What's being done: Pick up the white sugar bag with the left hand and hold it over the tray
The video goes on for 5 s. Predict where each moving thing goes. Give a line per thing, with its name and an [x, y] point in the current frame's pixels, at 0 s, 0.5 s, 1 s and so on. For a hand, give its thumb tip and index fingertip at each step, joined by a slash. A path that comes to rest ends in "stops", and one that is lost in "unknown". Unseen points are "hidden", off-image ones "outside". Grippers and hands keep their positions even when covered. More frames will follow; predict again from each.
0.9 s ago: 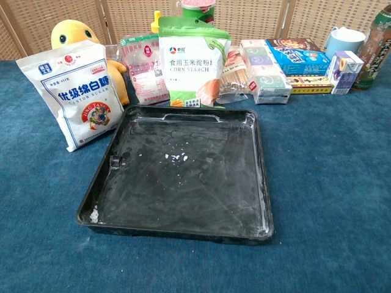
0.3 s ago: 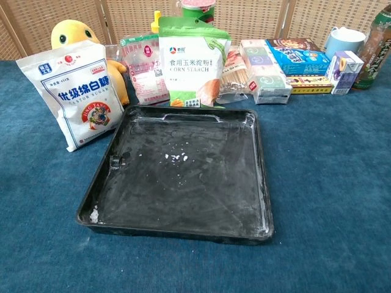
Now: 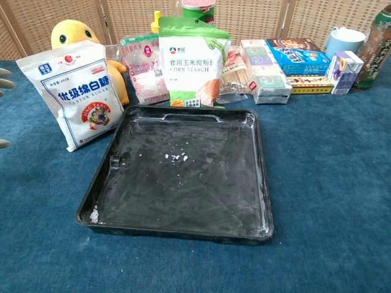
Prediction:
white sugar bag: [78, 93] [78, 93] [78, 93] [78, 93] [78, 93] [79, 93] [78, 90] [81, 85] [70, 71] [65, 54] [68, 57]
five-fingered robot hand: [9, 144]/[11, 73] [45, 147]/[38, 88] [64, 146]/[56, 90] [79, 139]/[70, 96] [84, 135]/[77, 97] [81, 126]/[79, 93] [77, 119]/[76, 88] [68, 112]/[67, 86] [41, 90]/[41, 66] [25, 56]/[30, 30] [32, 43]/[45, 20]

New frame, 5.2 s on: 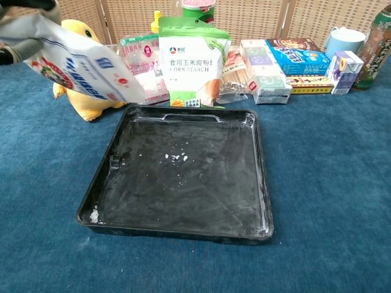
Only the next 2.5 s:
white sugar bag: [71, 63] [94, 81] [96, 91] [81, 86] [63, 84] [60, 103]
five-fingered robot hand: [42, 44]/[59, 23] [69, 56]/[90, 44] [69, 62]/[89, 55] [51, 63]/[67, 50] [31, 72]/[39, 51] [34, 89]/[37, 74]

